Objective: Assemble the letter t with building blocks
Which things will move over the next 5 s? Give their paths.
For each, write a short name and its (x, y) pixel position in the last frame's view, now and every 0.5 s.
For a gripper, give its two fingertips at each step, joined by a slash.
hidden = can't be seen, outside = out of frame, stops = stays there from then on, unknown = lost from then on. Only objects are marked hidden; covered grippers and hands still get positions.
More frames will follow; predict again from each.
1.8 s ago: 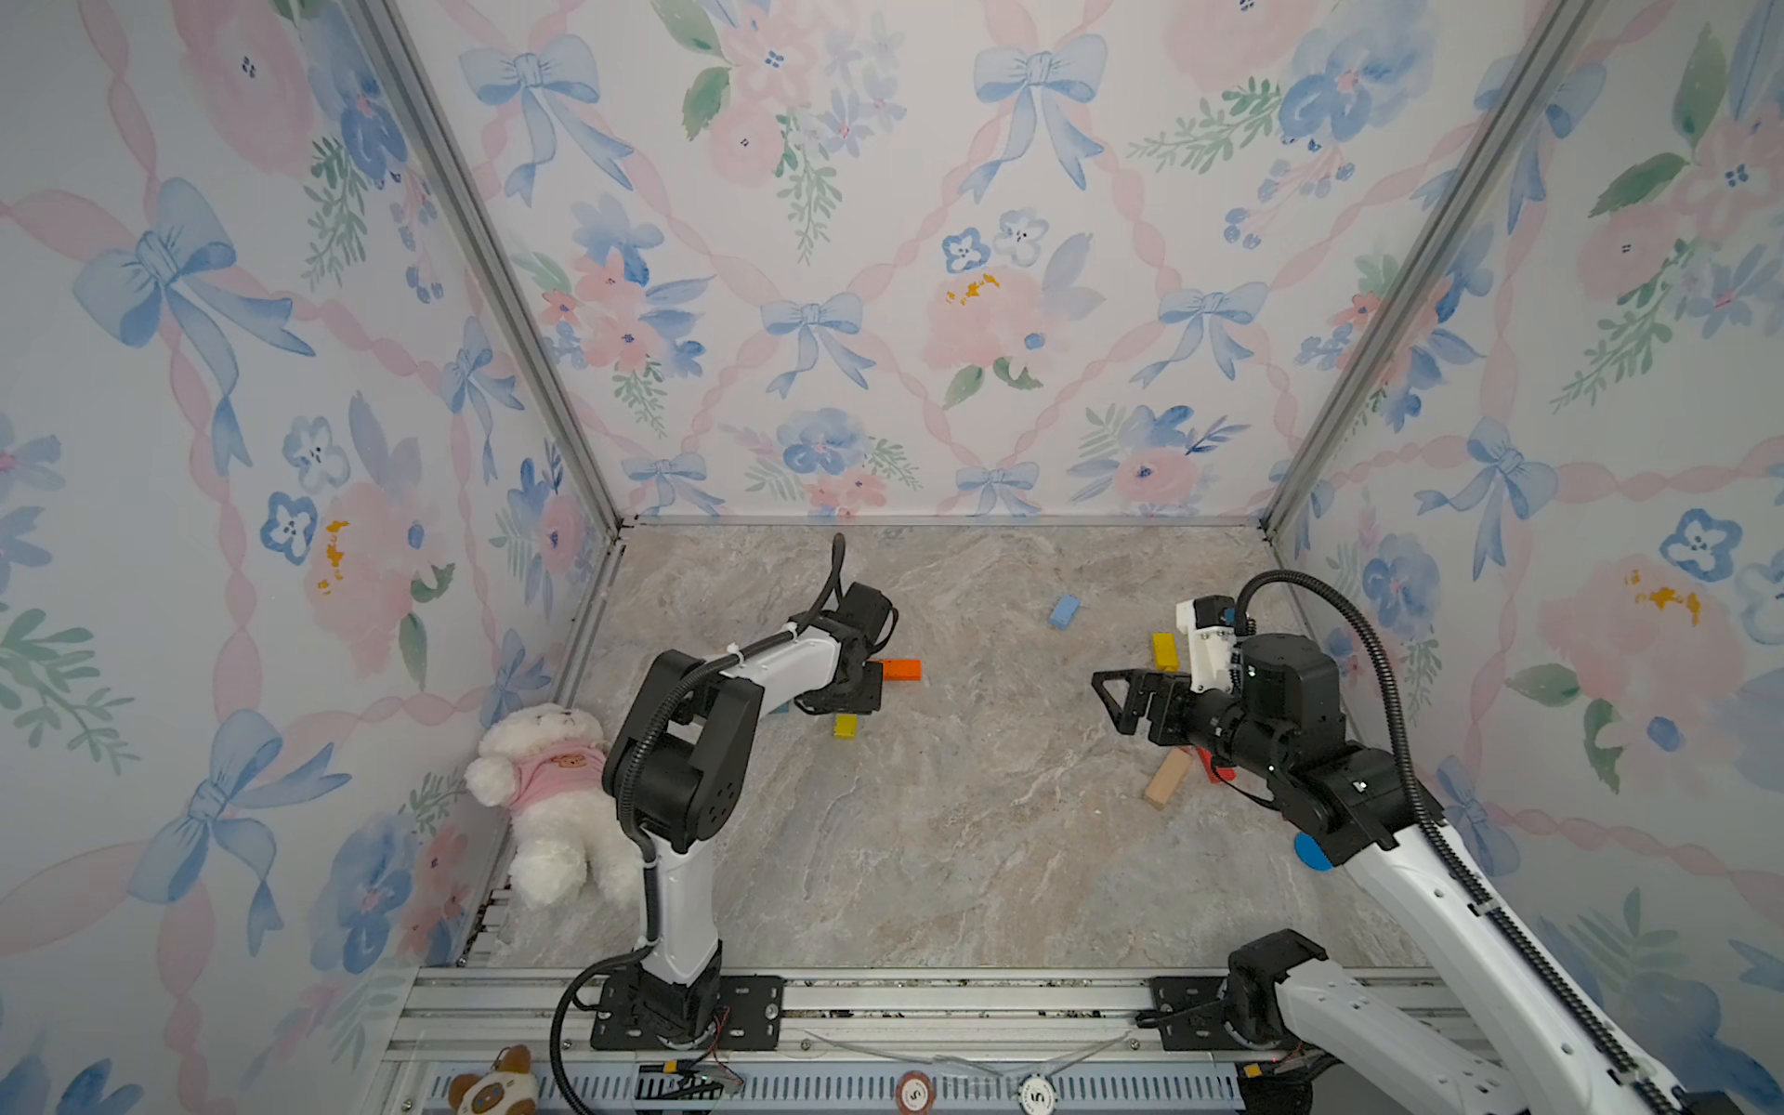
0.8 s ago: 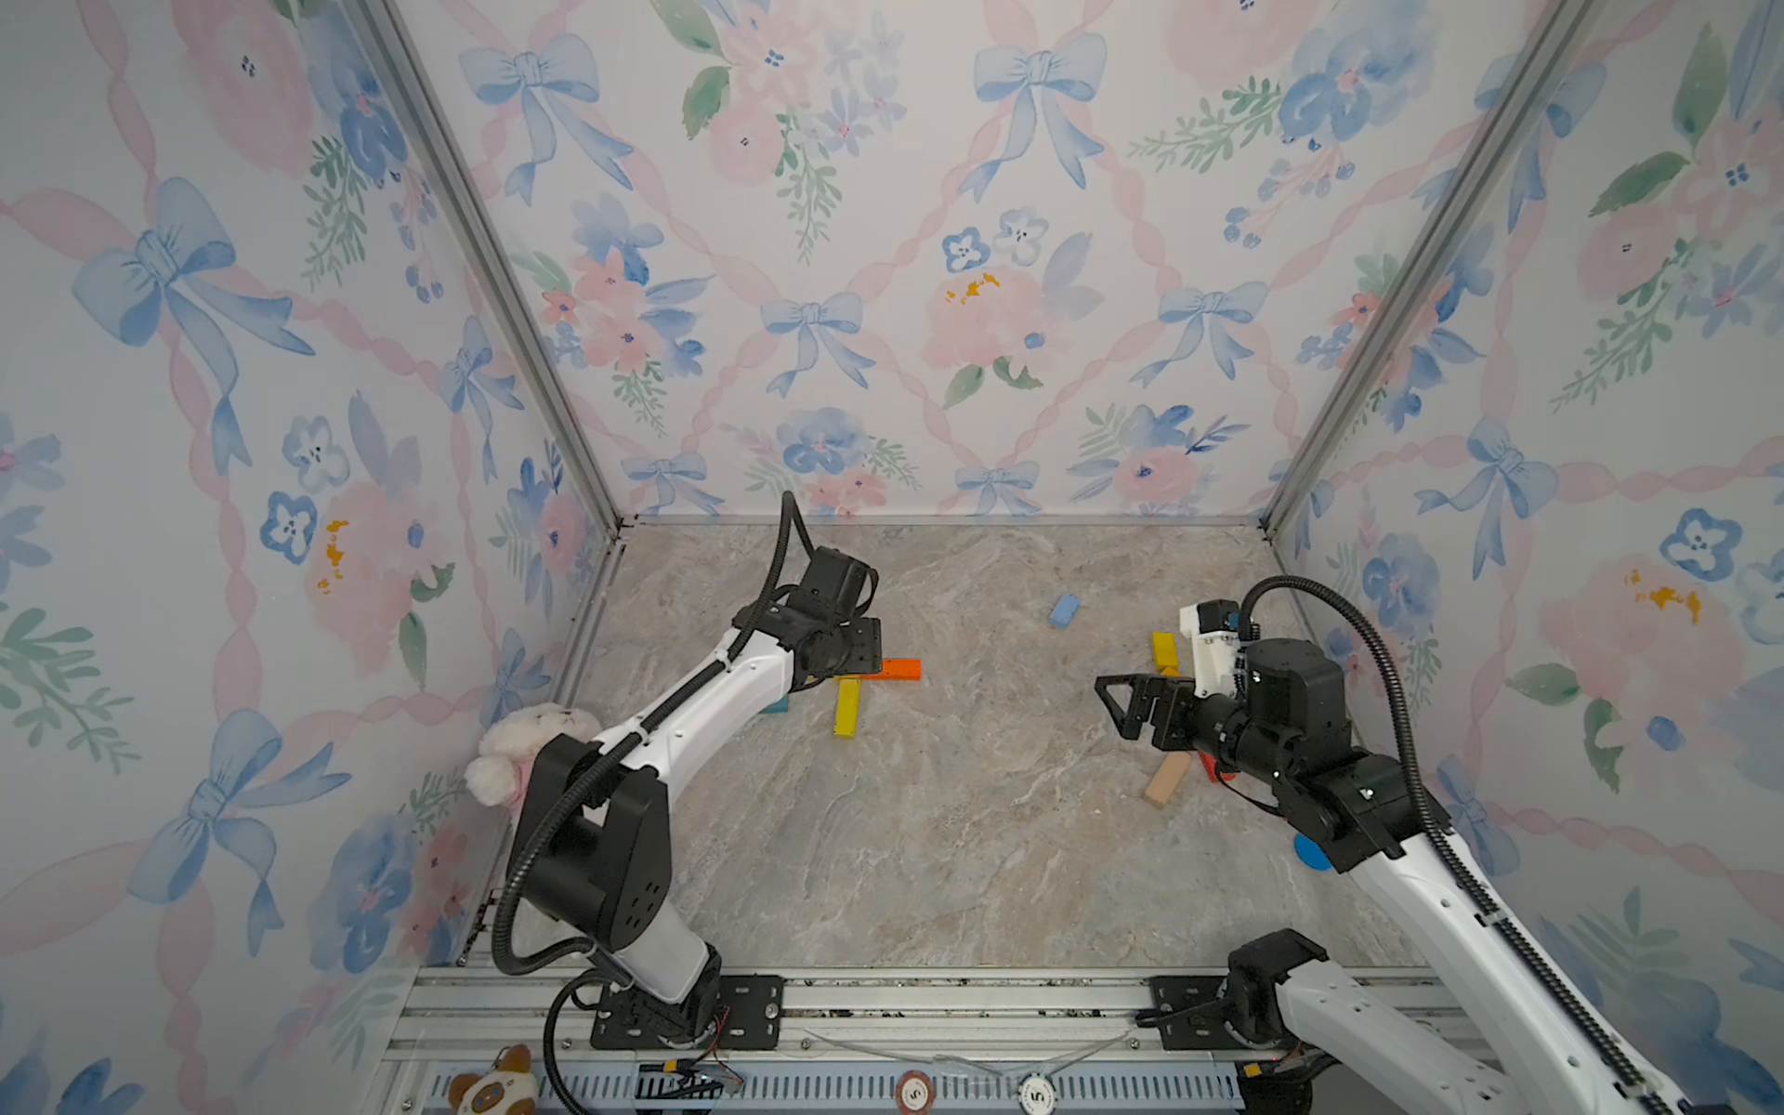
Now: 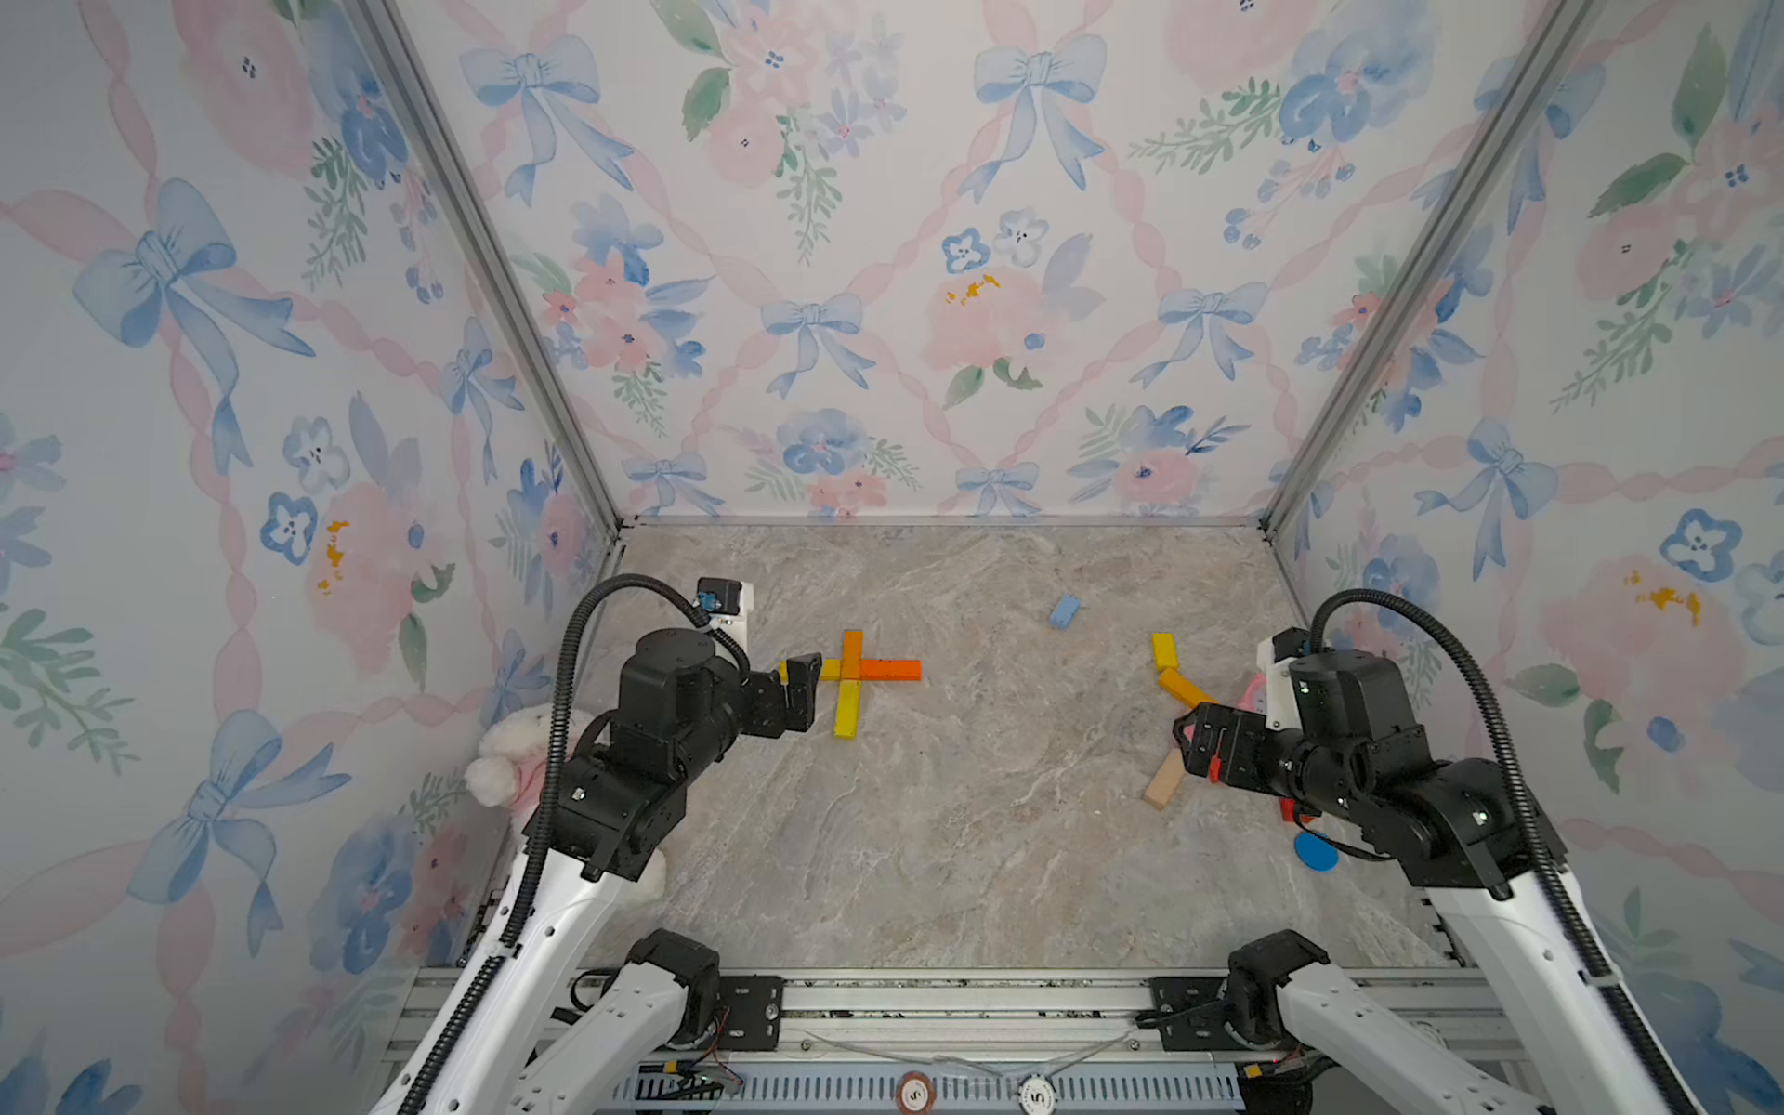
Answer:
long amber block: (1190, 694) (1190, 694) (1190, 694) (1190, 694) (1190, 693) (1190, 690) (1199, 655) (1127, 629) (912, 729) (839, 767) (840, 771)
robot's left gripper: (739, 652)/(818, 660) (748, 702)/(821, 704) (740, 722)/(809, 710) (737, 725)/(805, 709) (735, 724)/(804, 708) (739, 727)/(806, 711) (739, 727)/(807, 711) (728, 720)/(795, 702) (699, 714)/(770, 693) stops
robot's right gripper: (1176, 726)/(1257, 744) (1149, 718)/(1219, 715) (1177, 696)/(1219, 679) (1181, 698)/(1210, 684) (1182, 694)/(1210, 680) (1181, 693)/(1205, 682) (1185, 681)/(1202, 676) (1137, 588)/(1157, 593) (886, 737)/(907, 741) (828, 758)/(848, 763) (834, 764)/(855, 767)

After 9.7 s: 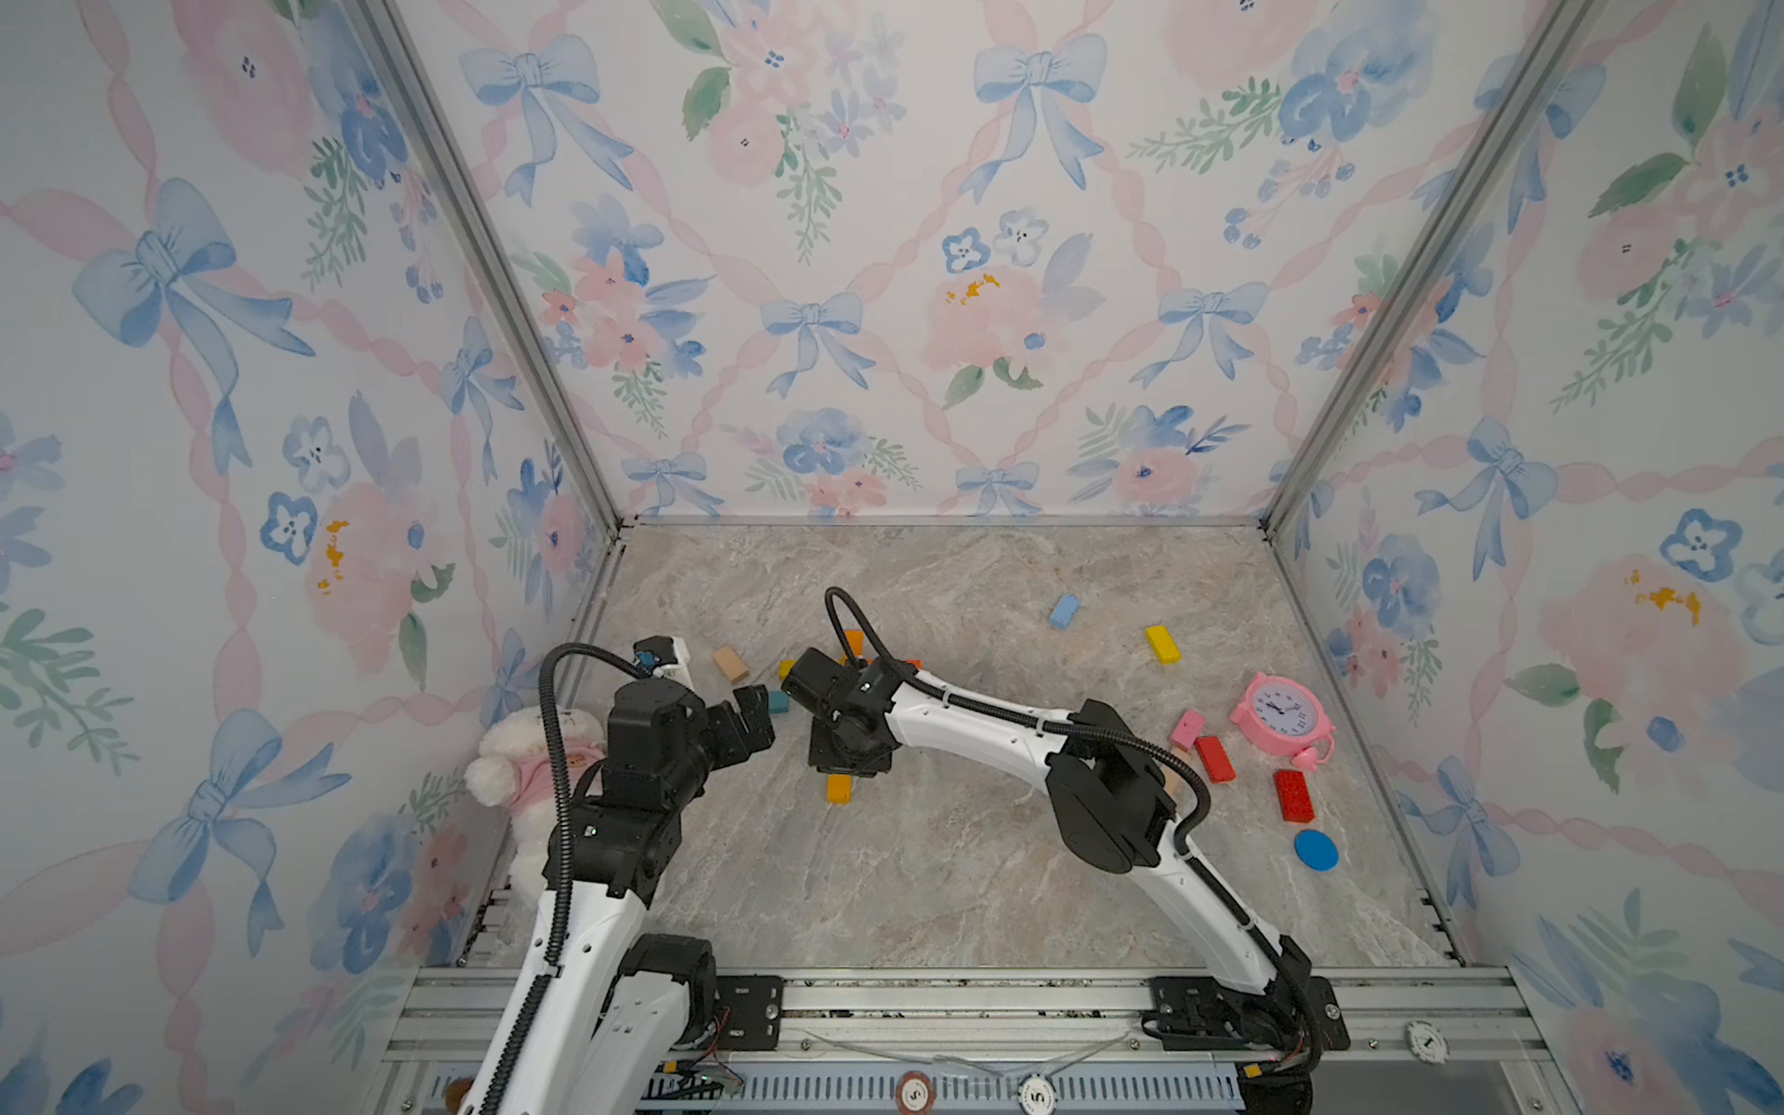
robot's left gripper: (692, 713)/(763, 691) (692, 713)/(763, 691) (692, 713)/(763, 691) (690, 713)/(761, 690) (695, 713)/(765, 691) (694, 714)/(765, 692) (694, 714)/(765, 692) (694, 714)/(765, 692) (694, 714)/(765, 692) (695, 714)/(766, 692) (788, 687)/(859, 686)
robot's right gripper: (829, 761)/(850, 763) (830, 760)/(853, 762) (830, 762)/(867, 766) (837, 693)/(898, 698) (878, 765)/(881, 765) (866, 797)/(867, 797) (863, 802)/(864, 802) (859, 801)/(860, 801) (855, 798)/(856, 799) (891, 733)/(907, 732) (1156, 628)/(1239, 627)

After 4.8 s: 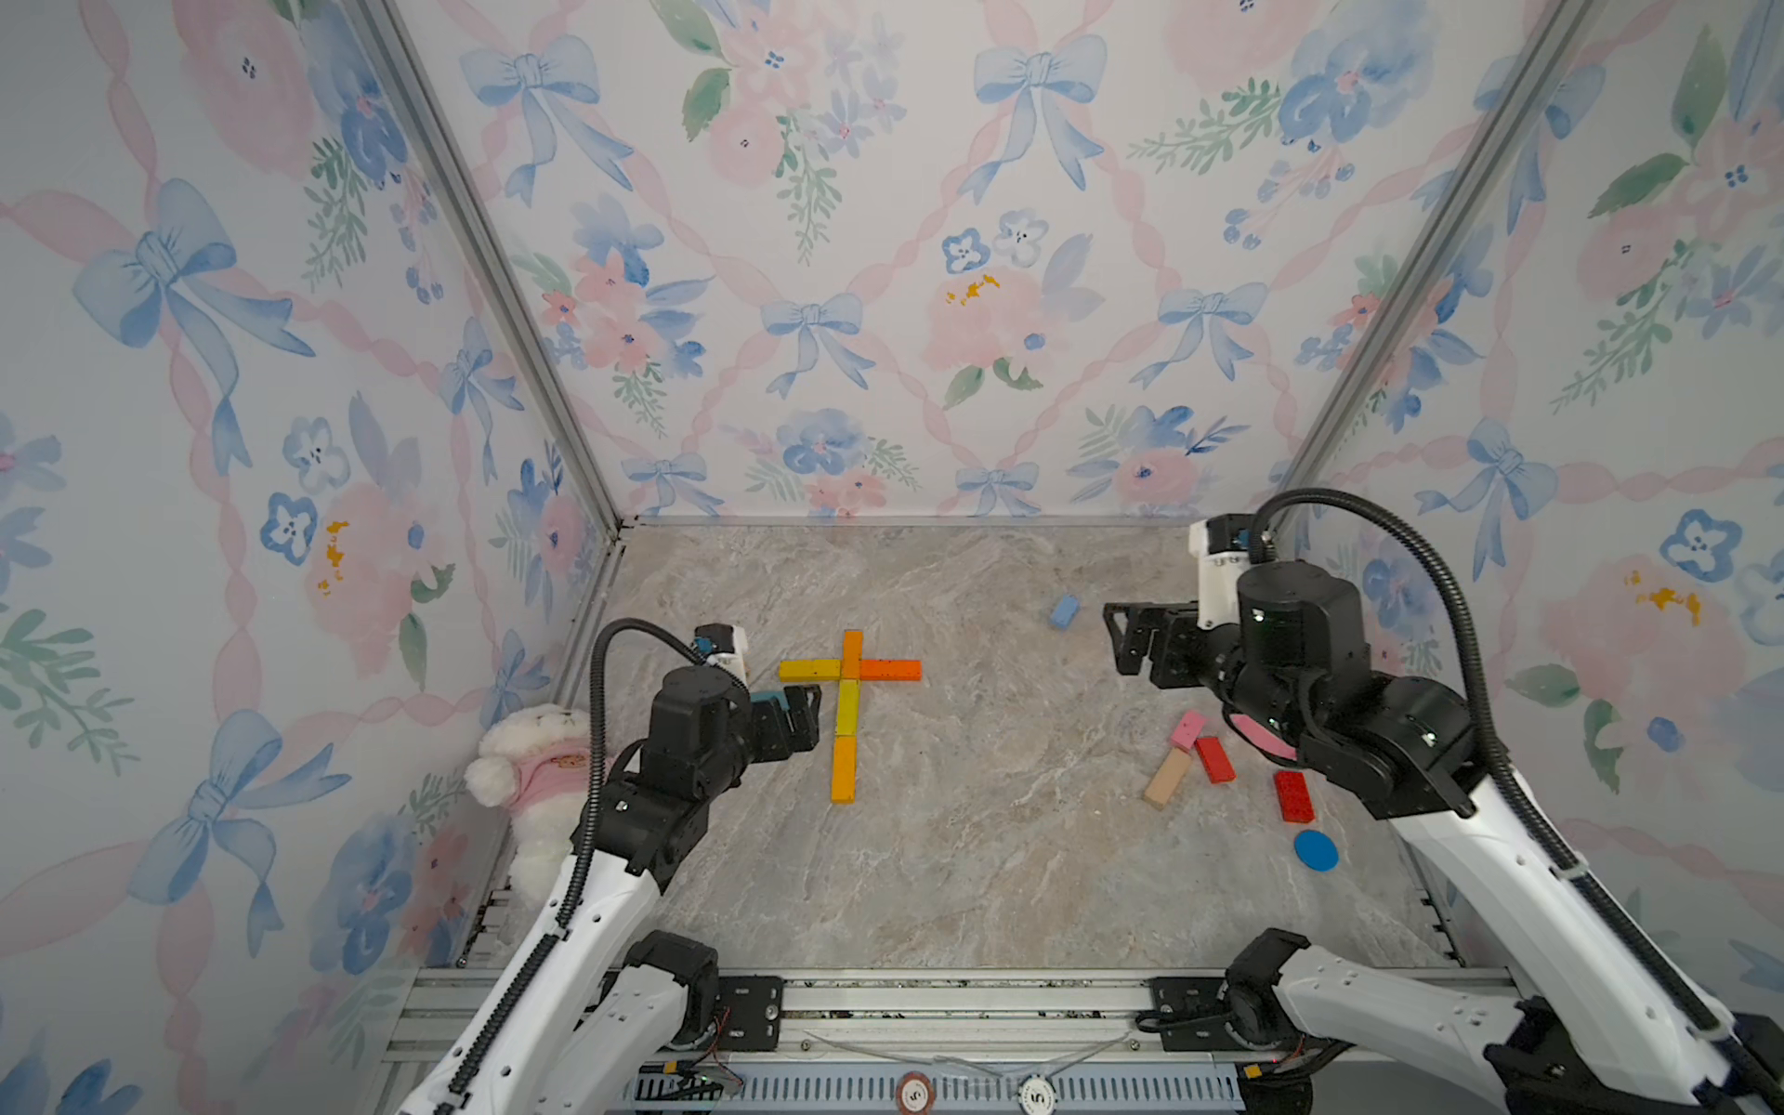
long natural wood block: (1168, 775) (1168, 775) (1168, 775) (1168, 775) (1168, 775) (1129, 758) hidden hidden (892, 789) stops
robot's left gripper: (750, 700)/(820, 690) (799, 683)/(870, 685) (790, 696)/(862, 700) (784, 694)/(855, 696) (778, 693)/(848, 692) (742, 690)/(809, 678) (742, 704)/(810, 695) (747, 679)/(820, 718) (734, 695)/(809, 744) stops
robot's right gripper: (1103, 612)/(1183, 609) (1162, 660)/(1243, 673) (1146, 764)/(1198, 789) (1146, 762)/(1182, 780) (1153, 772)/(1179, 785) (1099, 752)/(1121, 751) (960, 793)/(966, 772) (932, 799)/(933, 776) (908, 798)/(907, 776) (893, 809)/(892, 787) (889, 810)/(888, 788)

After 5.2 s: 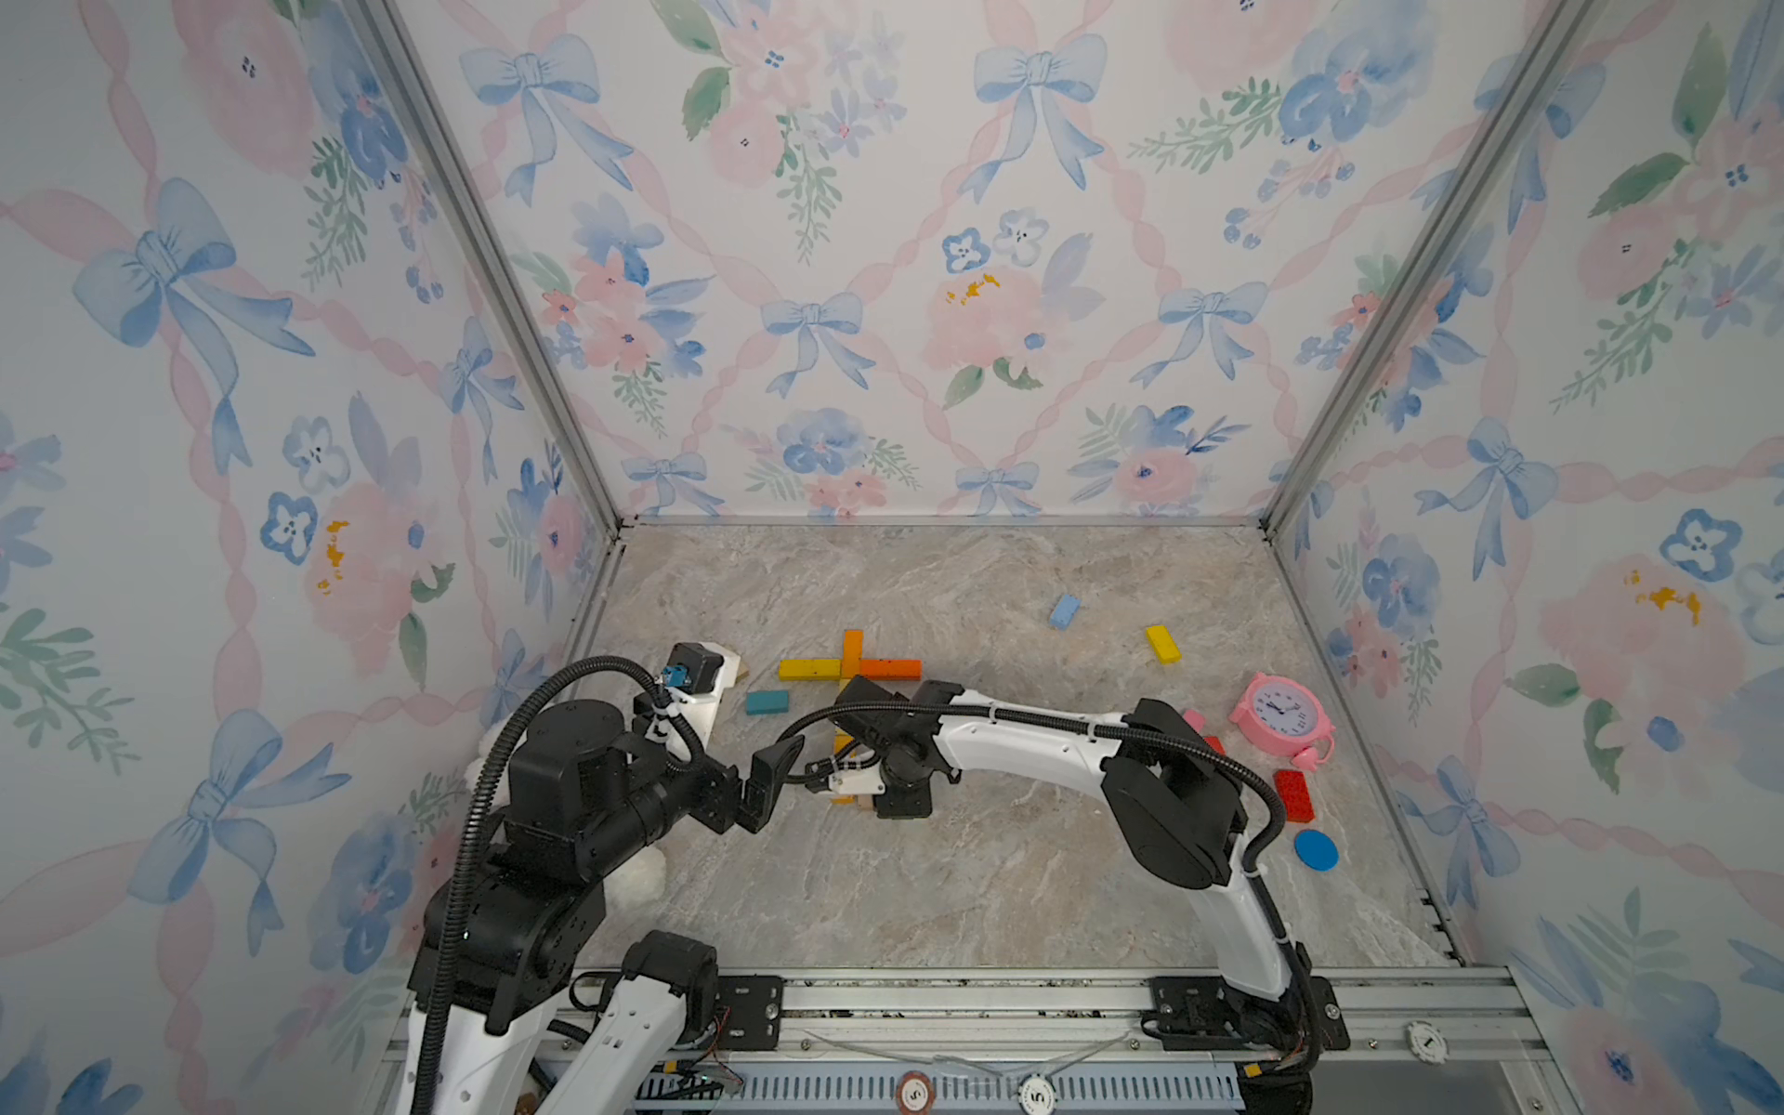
robot's left gripper: (725, 696)/(802, 739) (722, 695)/(800, 738) (722, 695)/(800, 737) (720, 695)/(799, 737) (710, 683)/(792, 719) (734, 636)/(813, 652) (775, 620)/(845, 637) (811, 623)/(876, 657) (813, 649)/(876, 686) (806, 647)/(871, 683) (799, 644)/(866, 680)
robot's right gripper: (889, 810)/(888, 788) (888, 806)/(887, 784) (885, 803)/(885, 781) (883, 811)/(886, 765) (897, 737)/(926, 667) (1118, 607)/(1200, 577) (1186, 623)/(1272, 627) (1186, 682)/(1262, 707) (1180, 731)/(1224, 744) (1203, 747)/(1244, 761) (1192, 752)/(1228, 764)

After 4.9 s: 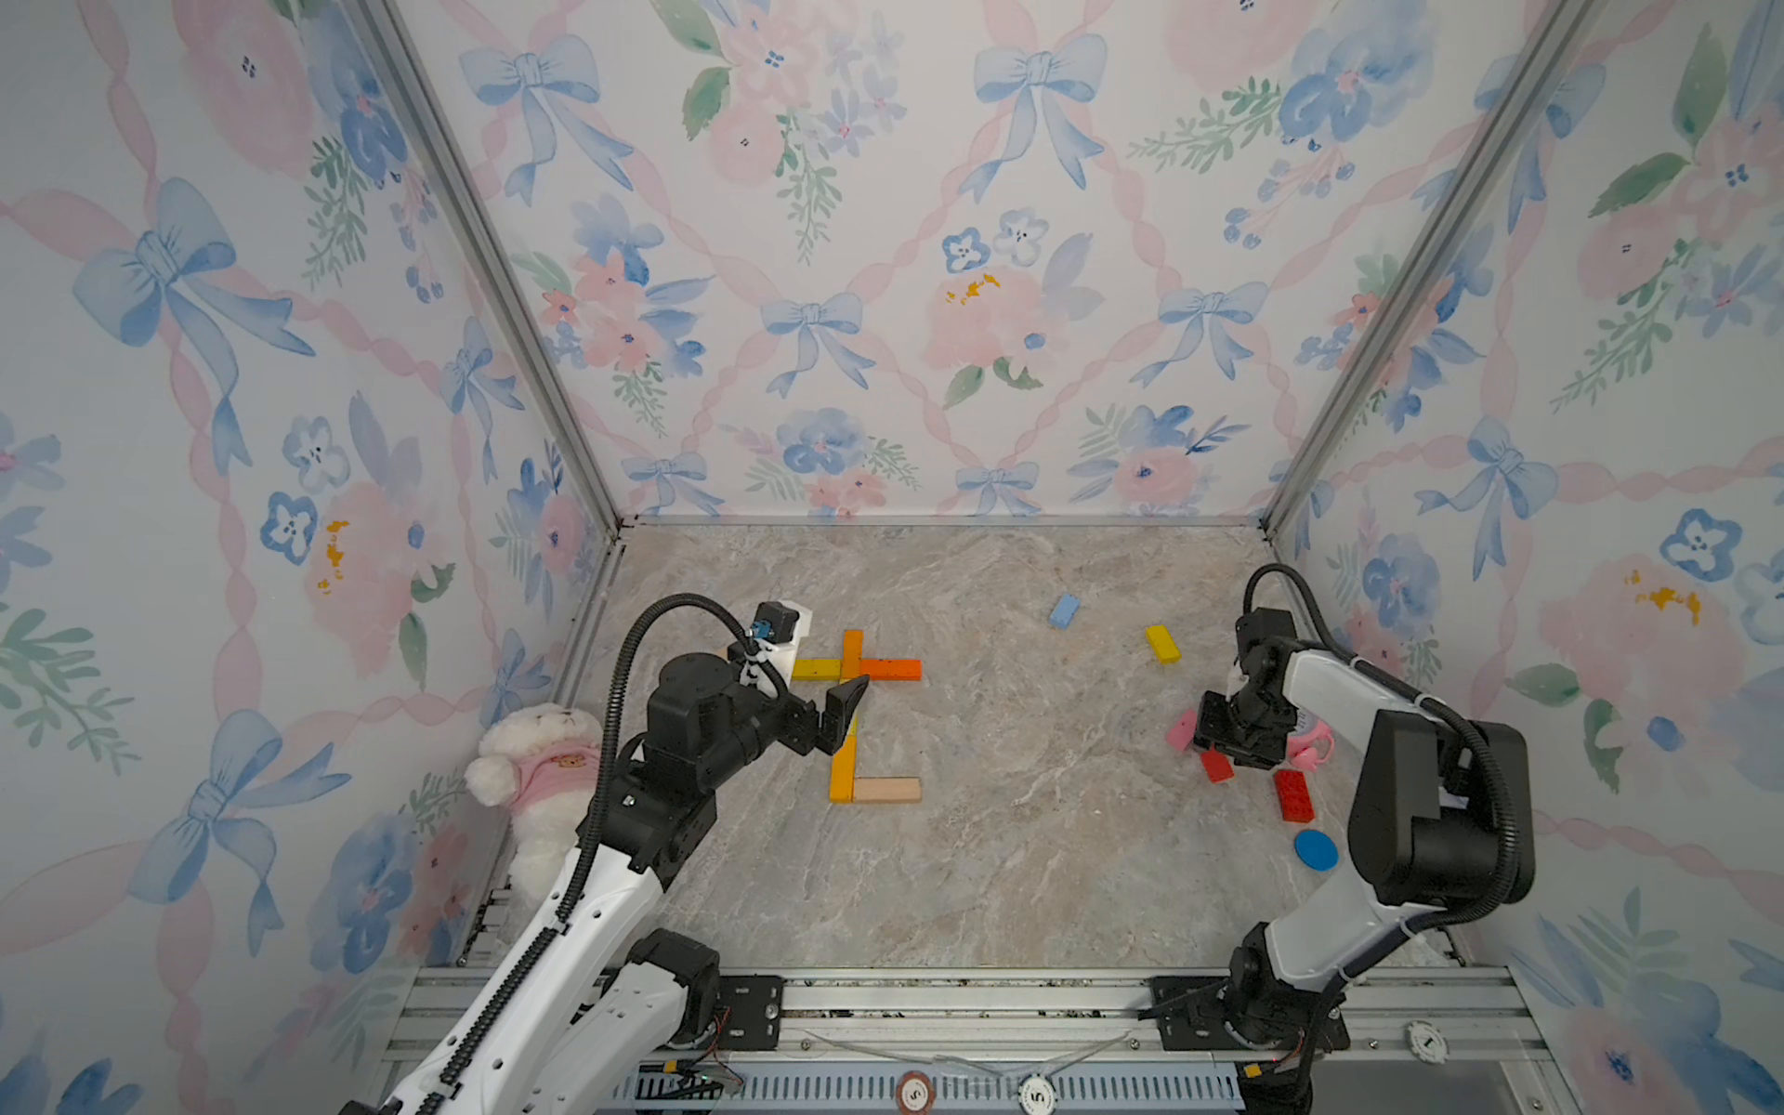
short red block: (1213, 758) (1210, 758) (1207, 758) (1207, 758) (1190, 730) (1068, 694) (994, 671) (998, 668) stops
robot's left gripper: (799, 644)/(866, 680) (798, 644)/(865, 680) (797, 644)/(864, 679) (797, 644)/(864, 680) (796, 645)/(863, 680) (793, 644)/(861, 678) (789, 643)/(858, 677) (788, 643)/(857, 676) (790, 645)/(859, 678) (788, 646)/(857, 675) (711, 598)/(781, 585)
robot's right gripper: (1197, 749)/(1234, 761) (1188, 750)/(1222, 762) (1192, 748)/(1216, 758) (1202, 757)/(1213, 761) (1181, 726)/(1192, 729) (1010, 664)/(1019, 667) (996, 667)/(1004, 670) (995, 669)/(1002, 673) (1003, 663)/(1012, 668) (1010, 658)/(1034, 671) (1063, 586)/(1119, 590)

